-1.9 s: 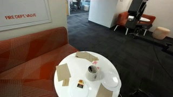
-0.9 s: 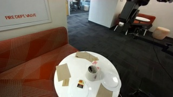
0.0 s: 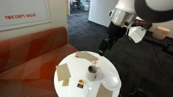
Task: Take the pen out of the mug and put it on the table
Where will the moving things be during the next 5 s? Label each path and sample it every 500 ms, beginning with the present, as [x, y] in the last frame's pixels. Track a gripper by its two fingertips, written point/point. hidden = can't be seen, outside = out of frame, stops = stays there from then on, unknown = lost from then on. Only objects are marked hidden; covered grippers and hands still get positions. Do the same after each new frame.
gripper: [108, 49]/[101, 54] [105, 54]/[98, 60] [104, 57]/[98, 64] [103, 63]/[100, 68] [102, 66]/[99, 70] [100, 67]/[97, 70] [97, 67]/[94, 70] [94, 67]/[92, 70] [93, 68]/[90, 71] [92, 68]/[90, 71] [92, 69]/[91, 70]

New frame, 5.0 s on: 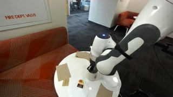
black and white marker pen: [91, 71] [91, 71] [91, 68] [95, 63] [100, 58] [106, 59] [110, 63] [109, 67] [107, 70] [106, 68] [105, 65]
gripper: [92, 69]/[91, 70] [91, 68]/[90, 69] [90, 63]/[90, 64] [91, 57]/[90, 57] [99, 50]/[97, 51] [106, 53]/[105, 53] [111, 57]/[110, 57] [110, 62]/[108, 62] [107, 65]/[106, 65] [106, 65]/[105, 65] [105, 60]/[104, 60]

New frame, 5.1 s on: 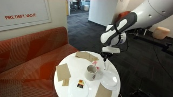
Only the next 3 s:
gripper: [105, 60]/[104, 60] [104, 61]/[103, 61] [104, 61]/[100, 60] [104, 56]/[96, 56] [106, 50]/[97, 50] [111, 46]/[101, 46] [111, 47]/[101, 46]

